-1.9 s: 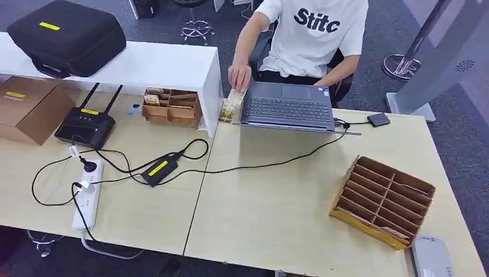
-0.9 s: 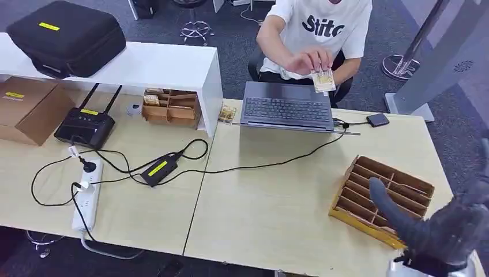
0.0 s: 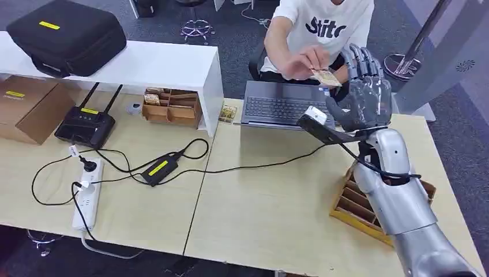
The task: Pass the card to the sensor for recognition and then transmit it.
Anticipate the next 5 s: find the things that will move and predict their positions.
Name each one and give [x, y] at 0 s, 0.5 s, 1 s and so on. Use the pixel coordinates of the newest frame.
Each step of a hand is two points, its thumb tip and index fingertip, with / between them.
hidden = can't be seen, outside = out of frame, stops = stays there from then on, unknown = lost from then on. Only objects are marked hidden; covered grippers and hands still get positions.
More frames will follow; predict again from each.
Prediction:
pale printed card: [326, 77] [327, 86] [328, 95] [352, 115] [396, 148] [447, 195] [469, 221] [474, 238] [472, 244] [469, 246] [466, 246]
human hand on the left: [313, 74]/[325, 68] [299, 70]/[309, 66] [284, 65]/[292, 64] [271, 68]/[274, 69] [260, 74]/[257, 78] [272, 78]/[269, 82] [290, 83]/[287, 87] stops
right robot hand: [329, 99]/[345, 49] [327, 101]/[335, 67] [326, 102]/[325, 86] [350, 118]/[351, 108] [395, 148]/[404, 138] [448, 194]/[458, 187] [471, 222]/[484, 215] [475, 242]/[487, 233] [472, 248]/[483, 236] [469, 249]/[479, 237] [466, 249]/[475, 237]

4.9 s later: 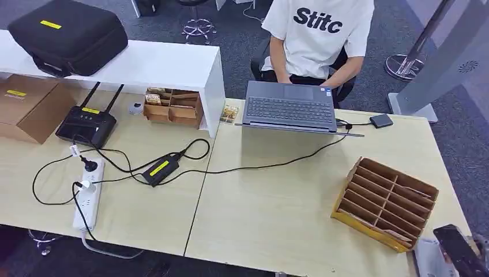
pale printed card: [467, 246] [461, 243] [465, 207] [396, 123] [335, 54] [307, 51] [296, 66] [281, 71] [257, 92] [232, 113] [230, 114]
human hand on the left: [291, 83]/[287, 87] [291, 83]/[287, 87] [291, 83]/[287, 87] [299, 71]/[291, 76] [306, 57]/[296, 65] [309, 42]/[300, 60] [296, 59]/[291, 74] [279, 66]/[278, 75] [258, 85]/[253, 94] [238, 103]/[228, 113] [235, 103]/[225, 112]
right robot hand: [467, 249]/[477, 237] [461, 246]/[470, 234] [464, 205]/[478, 200] [393, 123]/[402, 115] [331, 58]/[334, 46] [303, 62]/[300, 48] [295, 87]/[291, 63] [297, 138]/[300, 80] [340, 168]/[352, 117] [383, 198]/[404, 153] [390, 193]/[404, 147]

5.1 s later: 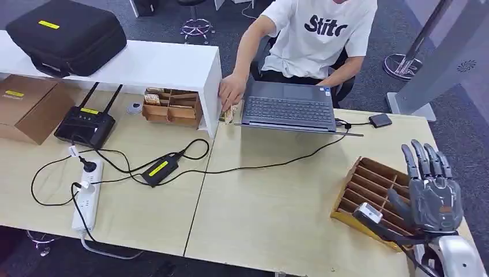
human hand on the left: [235, 103]/[224, 112] [239, 110]/[230, 116] [239, 114]/[229, 125] [251, 91]/[242, 100] [258, 73]/[252, 79] [257, 75]/[252, 79] stops
right robot hand: [391, 192]/[404, 146] [389, 189]/[400, 145] [401, 194]/[415, 148] [409, 199]/[423, 152] [410, 200]/[423, 154] [404, 193]/[412, 162] [399, 189]/[402, 173] [396, 194]/[403, 166] [394, 198]/[405, 159] [397, 202]/[413, 157] [406, 203]/[427, 159]

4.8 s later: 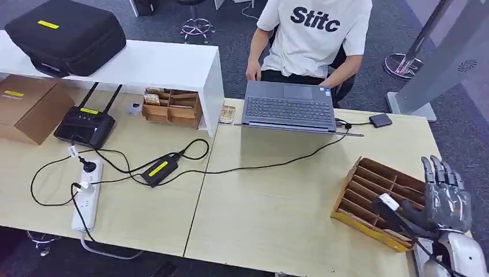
yellow printed card: [413, 191] [416, 190] [417, 186] [418, 184] [422, 168] [412, 132] [336, 83] [306, 71] [298, 83] [271, 93] [236, 105]
human hand on the left: [259, 77]/[254, 82] [259, 77]/[254, 82] [259, 77]/[254, 82] [259, 77]/[254, 82] [259, 77]/[254, 82] [269, 75]/[267, 81] [297, 73]/[297, 88] [307, 66]/[303, 84] [294, 79]/[294, 87] [268, 86]/[267, 95] [243, 95]/[236, 99]
right robot hand: [404, 204]/[424, 158] [410, 202]/[428, 163] [415, 196]/[421, 179] [418, 191]/[420, 179] [426, 173]/[427, 165] [421, 140]/[422, 131] [342, 88]/[344, 75] [313, 75]/[313, 60] [307, 92]/[304, 74] [296, 122]/[289, 82] [313, 135]/[319, 90]

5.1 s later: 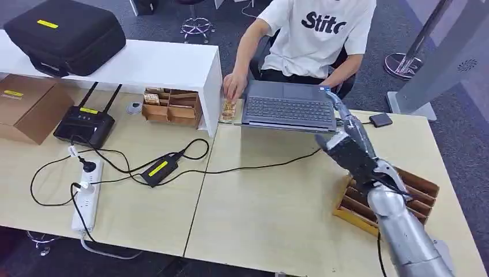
yellow printed card: [229, 108] [227, 113] [227, 114] [227, 114] [227, 114] [234, 112] [272, 101] [310, 90] [367, 108] [423, 173] [424, 189]
human hand on the left: [238, 96]/[230, 100] [240, 110]/[230, 121] [239, 112]/[229, 123] [240, 111]/[228, 119] [239, 112]/[226, 121] [245, 110]/[232, 118] [276, 99]/[270, 105] [306, 88]/[308, 92] [357, 104]/[367, 107] [416, 167]/[429, 172] [419, 184]/[431, 192]
right robot hand: [318, 137]/[327, 92] [436, 197]/[439, 170] outside outside outside outside outside outside outside outside outside

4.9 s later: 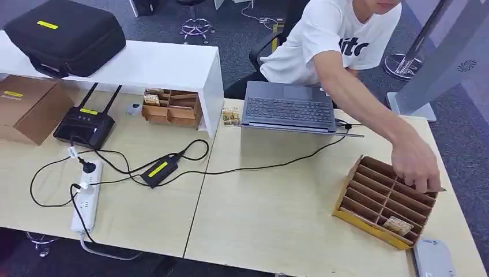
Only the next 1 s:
yellow printed card: [427, 188] [413, 192] [413, 192]
human hand on the left: [422, 182]/[436, 190] [409, 190]/[415, 200] [396, 181]/[406, 187]

